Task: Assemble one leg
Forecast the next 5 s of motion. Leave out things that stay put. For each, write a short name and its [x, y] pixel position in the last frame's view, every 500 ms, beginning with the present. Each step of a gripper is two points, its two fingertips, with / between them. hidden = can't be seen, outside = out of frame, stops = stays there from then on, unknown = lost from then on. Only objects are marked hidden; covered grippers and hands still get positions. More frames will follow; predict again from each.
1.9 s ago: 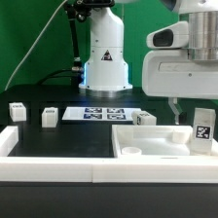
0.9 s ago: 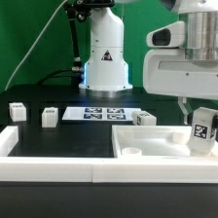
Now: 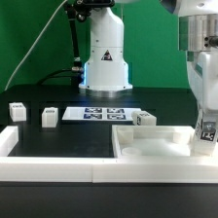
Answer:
gripper: [206, 125]/[209, 130] [203, 123]/[209, 132] [195, 122]/outside [189, 122]/outside [182, 124]/outside [191, 125]/[215, 127] [194, 123]/[210, 128] [198, 123]/[202, 128] [199, 123]/[201, 129] [193, 120]/[215, 131] [190, 122]/outside

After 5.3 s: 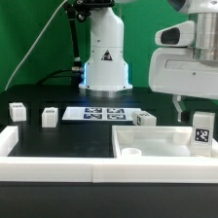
gripper: [188, 123]/outside [196, 124]/outside [196, 124]/[213, 127] [206, 125]/[214, 129] [208, 125]/[209, 129] [204, 122]/[215, 132] [191, 123]/outside [187, 124]/outside [186, 125]/outside [196, 126]/[216, 128] [197, 125]/[213, 129]

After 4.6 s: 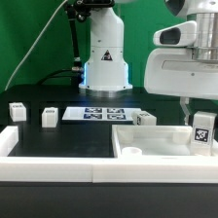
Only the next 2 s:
gripper: [196, 125]/[215, 128] [198, 125]/[212, 129] [203, 125]/[207, 128] [199, 123]/[205, 131] [190, 123]/[216, 131]

